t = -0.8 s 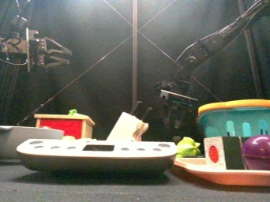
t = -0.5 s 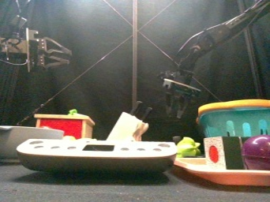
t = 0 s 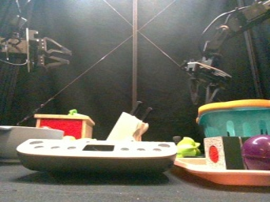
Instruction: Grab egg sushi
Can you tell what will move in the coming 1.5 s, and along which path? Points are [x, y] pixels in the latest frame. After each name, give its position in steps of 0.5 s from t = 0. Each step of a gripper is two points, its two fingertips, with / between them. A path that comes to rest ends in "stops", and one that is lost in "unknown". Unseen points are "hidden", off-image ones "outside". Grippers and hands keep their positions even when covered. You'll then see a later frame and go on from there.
right gripper: [195, 105]/[207, 106] [216, 118]/[228, 120] [221, 129]/[235, 130] [222, 139]/[237, 140]

